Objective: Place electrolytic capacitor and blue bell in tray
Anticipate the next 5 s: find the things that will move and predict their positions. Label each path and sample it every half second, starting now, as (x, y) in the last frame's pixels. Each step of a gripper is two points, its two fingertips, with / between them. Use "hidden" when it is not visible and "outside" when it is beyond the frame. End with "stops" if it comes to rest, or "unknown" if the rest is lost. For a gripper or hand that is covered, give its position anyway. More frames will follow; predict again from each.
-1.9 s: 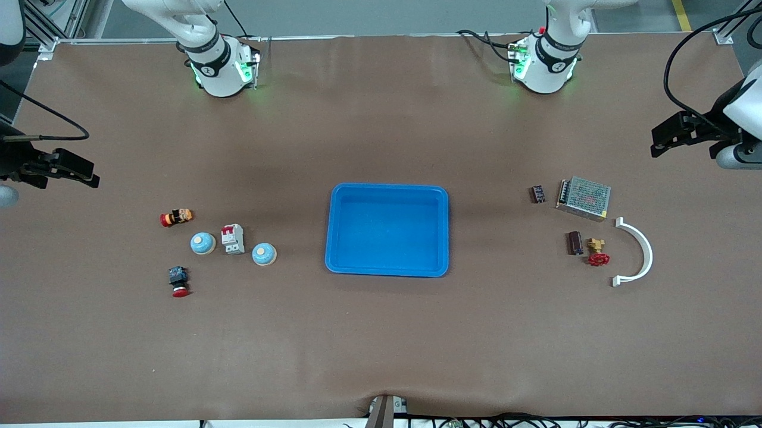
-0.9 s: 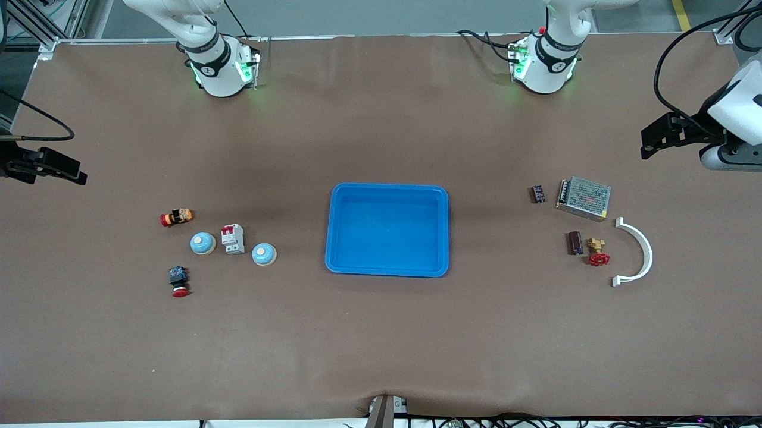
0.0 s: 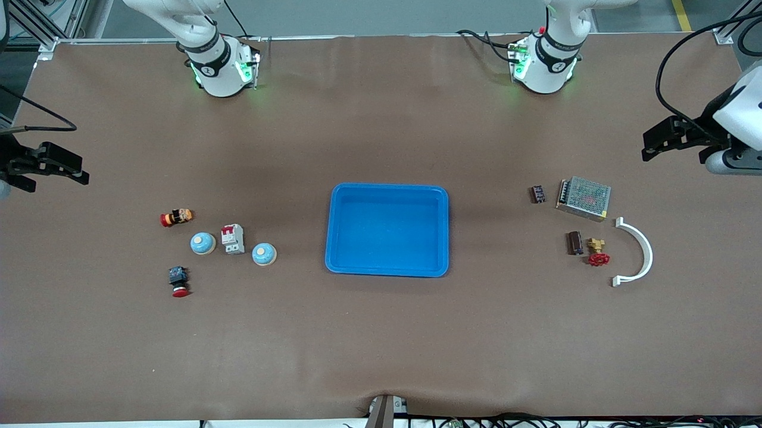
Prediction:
robot's left gripper: (645, 158)/(698, 160) (631, 194)/(677, 195) (607, 214)/(648, 214) (598, 219)/(638, 219) (590, 228)/(627, 227) (580, 238)/(616, 238) (569, 242)/(602, 242) (564, 244)/(595, 243) (562, 247)/(593, 246) stops
robot's right gripper: (38, 188)/(87, 180) (51, 196)/(98, 191) (120, 223)/(162, 222) (160, 238)/(200, 239) (174, 236)/(212, 237) (208, 244)/(245, 239) (217, 256)/(250, 234) (213, 266)/(239, 238) (224, 268)/(248, 241) (238, 264)/(260, 238) (242, 267)/(264, 242)

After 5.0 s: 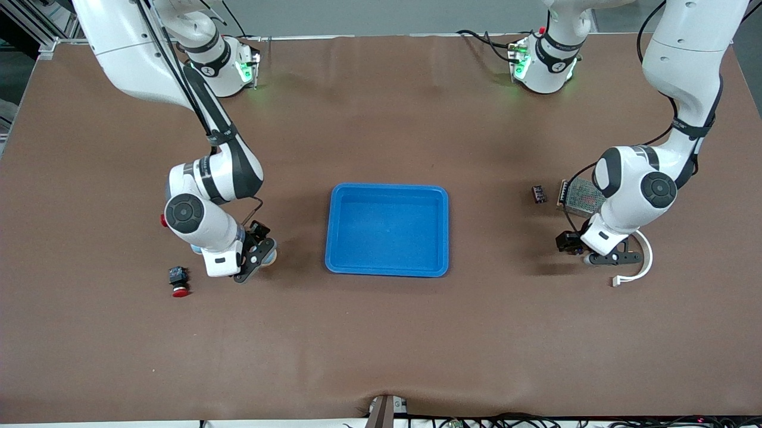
blue bell: (264, 253) (264, 253) (264, 253) (264, 253) (264, 253) (264, 253) (266, 253) (270, 251) (296, 240) (335, 224) hidden
dark brown cylindrical capacitor: (575, 243) (575, 243) (575, 243) (573, 243) (564, 245) (555, 247) (527, 243) (499, 240) (467, 244) (442, 245) (425, 246)
robot's left gripper: (562, 249)/(590, 248) (570, 250)/(581, 249) (570, 250)/(581, 249) (571, 251)/(582, 250) (572, 257)/(583, 255) (553, 257)/(563, 253) (530, 249)/(539, 242) (498, 246)/(505, 236) (472, 250)/(475, 238) (447, 253)/(447, 241) (429, 252)/(428, 241)
robot's right gripper: (242, 267)/(264, 242) (245, 269)/(267, 244) (248, 268)/(269, 244) (250, 269)/(271, 245) (252, 269)/(272, 244) (253, 268)/(272, 246) (255, 265)/(271, 249) (257, 260)/(274, 244) (281, 244)/(303, 233) (325, 220)/(348, 214) (338, 213)/(360, 208)

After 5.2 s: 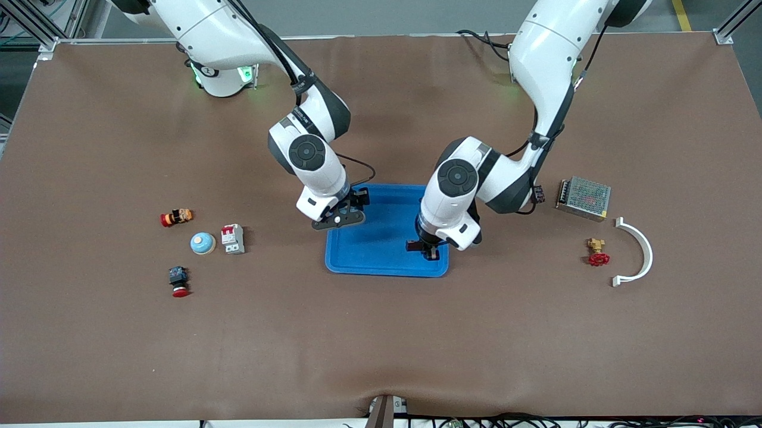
robot's left gripper: (425, 252)/(423, 241) (421, 252)/(420, 242) (425, 256)/(425, 245) (427, 257)/(427, 247) (427, 257)/(427, 247) (428, 258)/(428, 248) (428, 264)/(428, 243) (427, 269)/(427, 240) (429, 272)/(430, 241) (443, 277)/(449, 246) (467, 270)/(481, 241)
robot's right gripper: (338, 212)/(360, 208) (347, 210)/(369, 205) (348, 212)/(369, 208) (349, 212)/(370, 208) (344, 213)/(374, 207) (339, 204)/(369, 198) (303, 207)/(336, 198) (238, 223)/(273, 207) (190, 240)/(223, 219) (164, 247)/(195, 225) (161, 256)/(188, 232)

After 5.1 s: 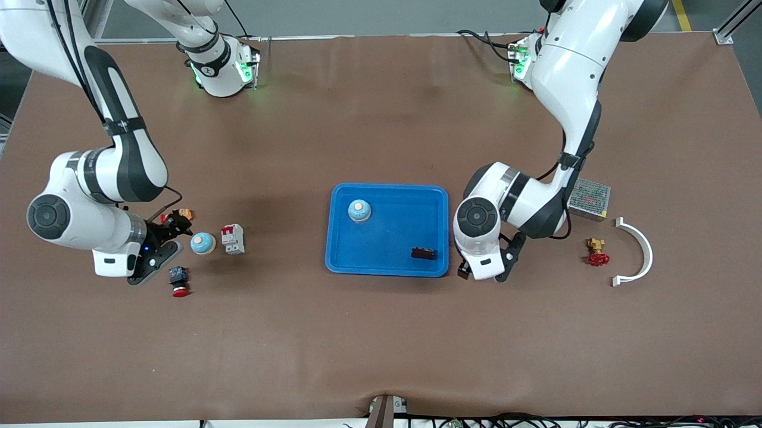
robot's left gripper: (470, 269)/(484, 240) (501, 262)/(523, 237) (546, 260)/(575, 238) (562, 278)/(590, 256) (548, 275)/(575, 257) (548, 251)/(579, 240) (540, 254)/(571, 243) (529, 251)/(559, 239) (532, 247)/(563, 236) (533, 233)/(563, 224) (523, 224)/(551, 216)
robot's right gripper: (162, 257)/(189, 233) (173, 262)/(198, 239) (175, 258)/(199, 235) (181, 255)/(204, 232) (184, 253)/(206, 230) (185, 254)/(208, 232) (186, 254)/(209, 232) (187, 253)/(210, 232) (191, 254)/(213, 233) (195, 252)/(210, 237) (191, 251)/(206, 236)

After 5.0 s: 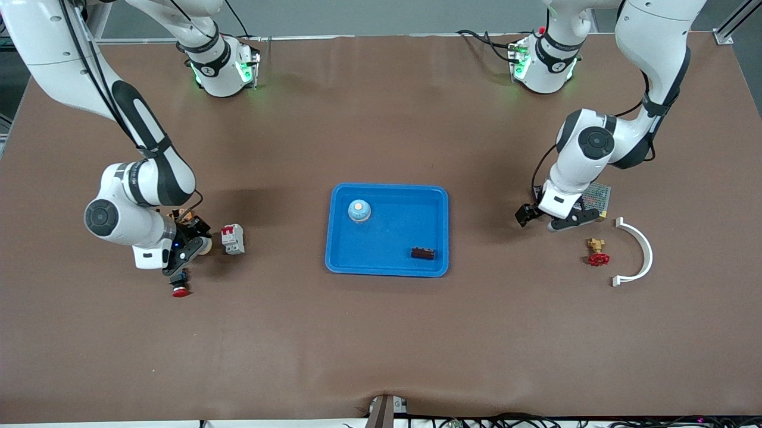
blue bell: (199, 244) (178, 246) (206, 252) (278, 241) (330, 235) (346, 239) (349, 241) stops
robot's left gripper: (523, 225)/(551, 217) (519, 218)/(546, 209) (519, 215)/(546, 206) (522, 213)/(548, 204) (525, 210)/(551, 200) (527, 202)/(553, 193) (527, 201)/(553, 192) (527, 197)/(554, 188) (527, 197)/(553, 188) (533, 196)/(545, 191) (534, 195)/(543, 192)
robot's right gripper: (191, 251)/(207, 236) (167, 253)/(185, 237) (196, 255)/(219, 242) (267, 238)/(292, 231) (325, 228)/(349, 224) (334, 237)/(357, 234) (339, 239)/(361, 236) (342, 242)/(364, 240) stops

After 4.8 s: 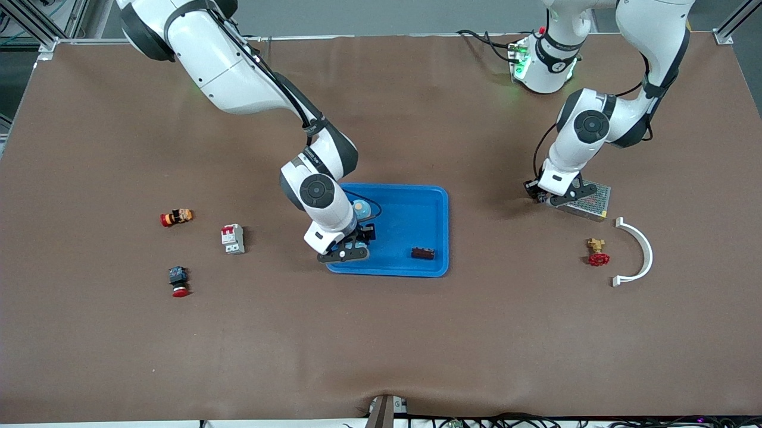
small black capacitor: (538, 194) (540, 198) (542, 202) (541, 206) (528, 209) (516, 211) (488, 213) (452, 215) (430, 221) (426, 228) (427, 232)
robot's left gripper: (534, 195)/(543, 192) (534, 197)/(544, 194) (539, 206)/(549, 202) (543, 212)/(553, 208) (533, 219)/(541, 212) (511, 219)/(516, 210) (485, 222)/(487, 211) (443, 220)/(443, 209) (429, 227)/(429, 216) (423, 232)/(423, 221) (427, 237)/(427, 227)
robot's right gripper: (345, 244)/(366, 242) (338, 248)/(369, 244) (327, 233)/(360, 229) (302, 194)/(340, 191) (243, 143)/(286, 139) (145, 133)/(191, 128) (95, 143)/(142, 139) (74, 150)/(121, 146) (65, 150)/(112, 147) stops

